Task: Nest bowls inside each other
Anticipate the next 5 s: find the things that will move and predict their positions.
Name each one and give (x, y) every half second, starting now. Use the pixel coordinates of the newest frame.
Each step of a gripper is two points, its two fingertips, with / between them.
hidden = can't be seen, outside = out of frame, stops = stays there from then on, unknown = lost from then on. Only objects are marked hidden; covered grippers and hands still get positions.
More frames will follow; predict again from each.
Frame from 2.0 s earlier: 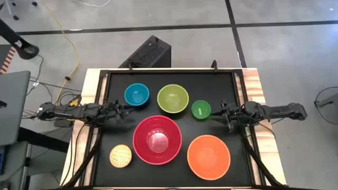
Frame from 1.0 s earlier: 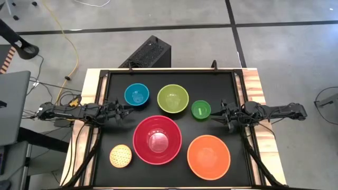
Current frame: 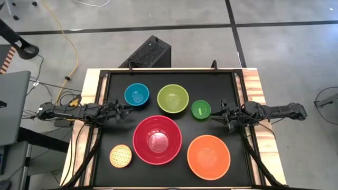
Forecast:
orange bowl: (209, 157) (209, 157) (209, 157) (209, 157) (209, 157) (207, 156) (202, 152) (186, 144) (157, 137) stops
left gripper: (134, 107)/(134, 110) (133, 105)/(133, 108) (131, 98)/(131, 102) (131, 89)/(133, 93) (136, 91)/(139, 98) (138, 94)/(140, 101) (136, 94)/(139, 101) (130, 90)/(133, 97) (130, 93)/(133, 99) stops
right gripper: (210, 114)/(211, 118) (210, 108)/(211, 112) (213, 99)/(214, 102) (212, 104)/(216, 108) (211, 119)/(215, 125) (206, 131)/(210, 138) (205, 128)/(207, 132) (194, 118)/(196, 121) (165, 115)/(165, 118) (160, 116)/(161, 119) (160, 116)/(161, 119)

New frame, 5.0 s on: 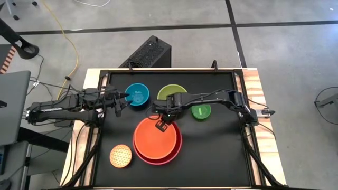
lime green bowl: (173, 99) (173, 99) (173, 99) (173, 99) (173, 99) (171, 100) (166, 103) (160, 123) (155, 139) stops
left gripper: (130, 94)/(133, 101) (130, 94)/(133, 101) (130, 94)/(133, 101) (130, 94)/(133, 101) (128, 96)/(131, 101) (128, 95)/(131, 102) (129, 95)/(131, 102) (132, 98)/(133, 105) (134, 101)/(134, 109) (133, 103)/(133, 110) (133, 105)/(133, 112)
right gripper: (160, 116)/(161, 119) (159, 114)/(162, 121) (168, 102)/(172, 109) (178, 83)/(177, 91) (180, 85)/(178, 91) (179, 87)/(177, 89) (176, 89)/(174, 91) (171, 108)/(170, 111) (167, 123)/(166, 126) (167, 123)/(165, 128) (166, 123)/(164, 129)

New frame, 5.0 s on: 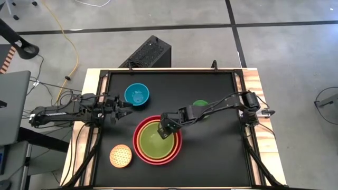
blue bowl: (137, 94) (137, 94) (137, 94) (135, 95) (135, 95) (137, 93) (148, 100) (160, 110) (159, 120) (159, 129) (158, 139)
right gripper: (166, 123)/(164, 129) (161, 107)/(160, 114) (155, 90)/(157, 98) (146, 87)/(148, 95) (145, 89)/(143, 94) (147, 88)/(145, 90) (157, 93)/(156, 96) (170, 100)/(168, 103) (168, 110)/(166, 113) (165, 120)/(164, 123) (163, 129)/(162, 132)

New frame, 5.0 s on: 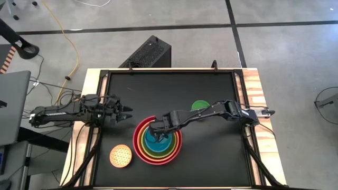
left gripper: (133, 109)/(133, 116) (133, 109)/(133, 115) (133, 108)/(133, 114) (133, 107)/(133, 112) (132, 106)/(134, 111) (131, 107)/(131, 113) (128, 117)/(126, 123) (126, 140)/(119, 145) (127, 150)/(120, 155) (129, 149)/(124, 153) (130, 144)/(127, 146)
right gripper: (163, 129)/(162, 132) (163, 128)/(162, 133) (163, 127)/(163, 134) (175, 113)/(177, 119) (199, 102)/(199, 109) (204, 100)/(203, 107) (202, 103)/(202, 109) (199, 109)/(202, 115) stops

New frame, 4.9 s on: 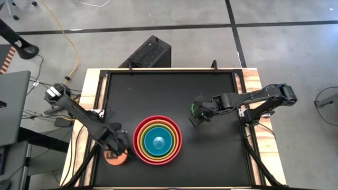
small dotted peach bowl: (116, 154) (135, 134) (154, 136) (158, 139) stops
small translucent green cup: (201, 110) (201, 110) (201, 110) (201, 110) (201, 110) (201, 110) (201, 110) (201, 110) (201, 110) (196, 109) (181, 115)
left gripper: (126, 148)/(124, 150) (144, 126)/(141, 128) (160, 127)/(157, 130) (162, 130)/(161, 133) (162, 132)/(159, 135) (163, 130)/(159, 135) (160, 125)/(155, 131) (149, 118)/(146, 123) (138, 111)/(136, 115) (132, 109)/(131, 113) (132, 110)/(131, 115)
right gripper: (199, 109)/(202, 115) (198, 108)/(201, 113) (197, 107)/(201, 112) (199, 106)/(203, 111) (199, 106)/(203, 111) (200, 105)/(203, 110) (202, 100)/(201, 107) (203, 101)/(202, 106) (204, 102)/(202, 105) (201, 101)/(199, 104) (187, 107)/(185, 110)

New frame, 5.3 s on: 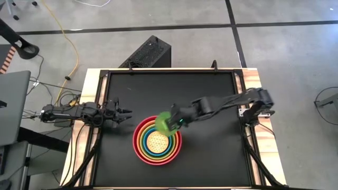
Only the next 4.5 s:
small translucent green cup: (166, 123) (156, 137) (155, 140) (156, 141) stops
right gripper: (173, 116)/(172, 118) (162, 128)/(161, 131) (161, 131)/(160, 134) (162, 131)/(161, 135) (164, 130)/(164, 135) (172, 123)/(174, 129) (185, 115)/(186, 121) (198, 107)/(199, 112) (205, 115)/(205, 118) (206, 117)/(207, 119)

